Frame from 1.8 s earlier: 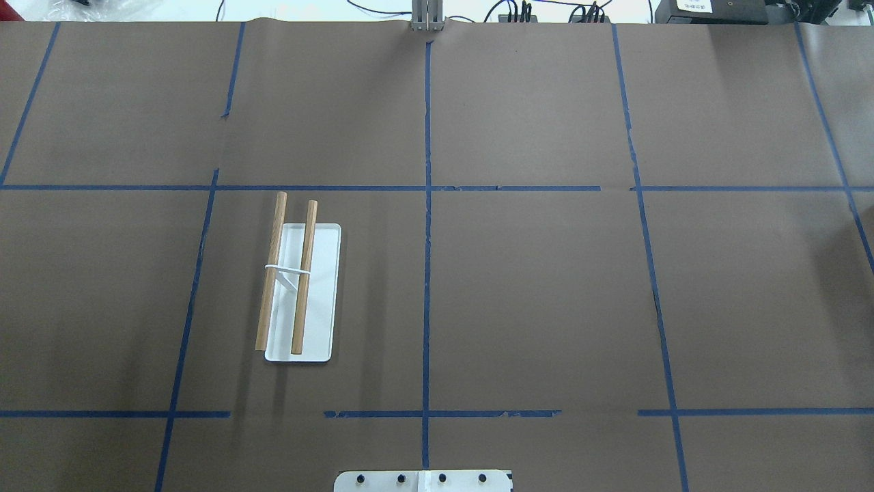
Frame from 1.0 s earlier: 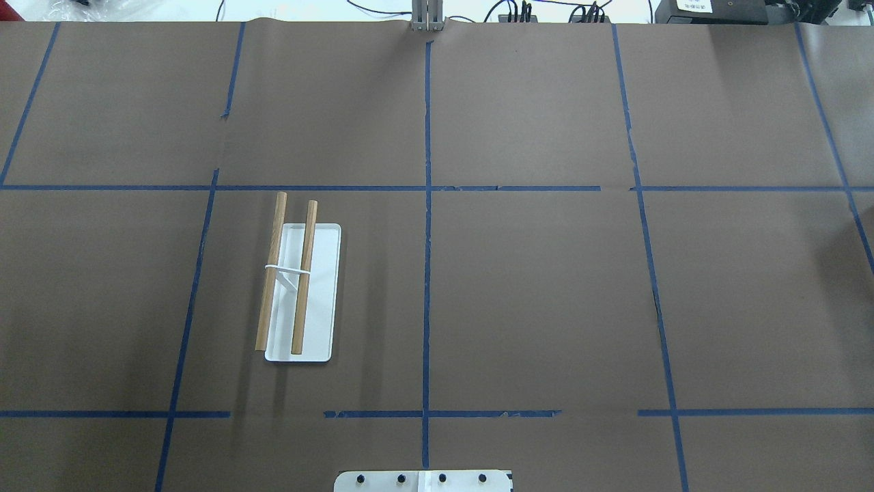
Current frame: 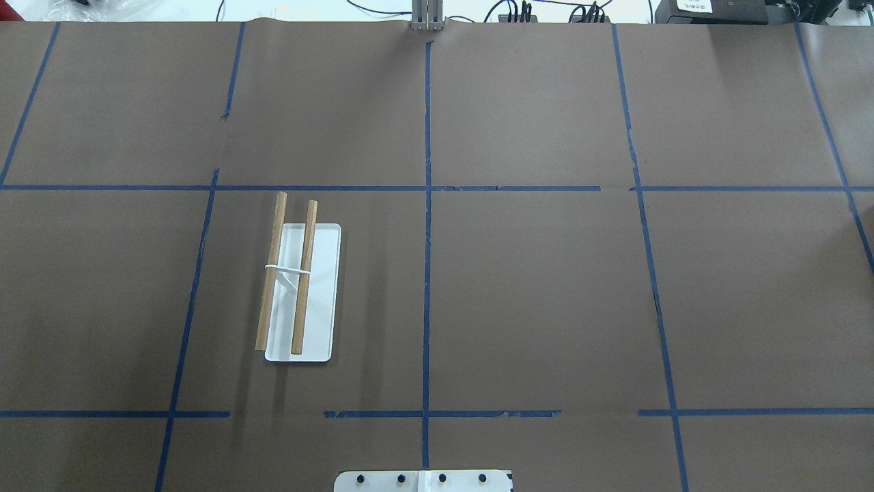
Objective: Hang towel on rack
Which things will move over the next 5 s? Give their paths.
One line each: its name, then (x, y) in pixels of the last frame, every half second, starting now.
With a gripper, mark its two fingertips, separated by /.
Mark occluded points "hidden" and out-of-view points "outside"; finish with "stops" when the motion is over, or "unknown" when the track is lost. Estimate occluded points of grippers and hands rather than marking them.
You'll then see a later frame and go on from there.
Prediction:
purple towel: hidden hidden hidden hidden (864, 167) (790, 86) (686, 66) (594, 75) (503, 85) (471, 112) (459, 124)
robot's left gripper: outside outside outside outside outside outside outside/(21, 8) outside (255, 17)/outside (358, 36)/outside (387, 50)/outside
robot's right gripper: outside outside outside outside outside (828, 44)/(830, 42) (684, 12)/(687, 10) (588, 9)/(591, 7) (514, 70)/(517, 68) (481, 104)/(484, 101) (475, 116)/(478, 113)

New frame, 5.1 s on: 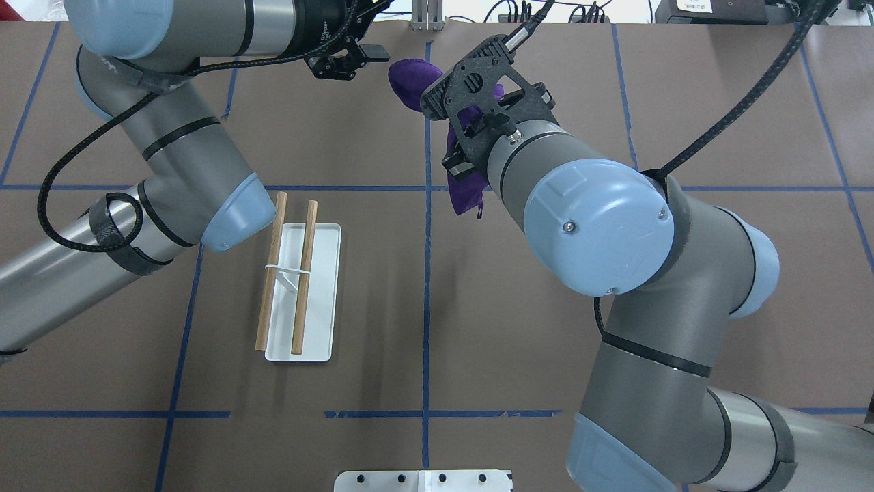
purple towel: (459, 124) (469, 111) (468, 115) (467, 120) (467, 123) (469, 126) (469, 130) (467, 133) (442, 161) (441, 157) (412, 152)
robot's left gripper: (388, 51)/outside (386, 57)/(423, 1) (401, 78)/(440, 24) (415, 95)/(455, 44) (422, 102)/(460, 56) (426, 100)/(459, 60) (445, 81)/(446, 80) (443, 82)/(445, 80) (441, 82)/(443, 80) (440, 82)/(442, 80) (425, 83)/(427, 81)
robot's right gripper: (476, 115)/(480, 112) (490, 101)/(493, 98) (488, 103)/(492, 100) (483, 112)/(486, 109) (481, 113)/(485, 110) (482, 112)/(485, 109) (482, 111)/(485, 109) (480, 114)/(483, 111) (463, 129)/(501, 104) (487, 156)/(552, 113) (582, 202)/(647, 156)

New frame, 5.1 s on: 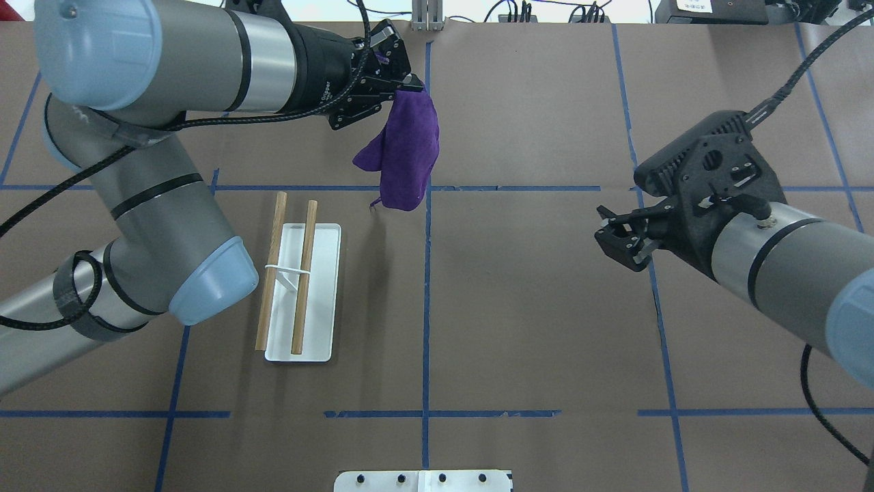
purple towel: (403, 150) (395, 185) (382, 232) (335, 257) (302, 256) (303, 251) (308, 252) stops
robot's left gripper: (417, 86)/(419, 84) (398, 102)/(400, 100) (381, 185)/(383, 183) (301, 203)/(303, 202) (228, 213)/(230, 211) (210, 219)/(214, 218) (180, 211)/(222, 198) (135, 172)/(202, 164) (69, 119)/(142, 133) outside/(50, 124) outside
robot's right gripper: (602, 208)/(667, 162) (723, 186)/(786, 143) (794, 179)/(851, 144) (800, 189)/(855, 160) (806, 193)/(861, 168) (807, 194)/(862, 171) (811, 197)/(866, 175) (815, 200)/(871, 179) (833, 202)/outside (873, 190)/outside outside

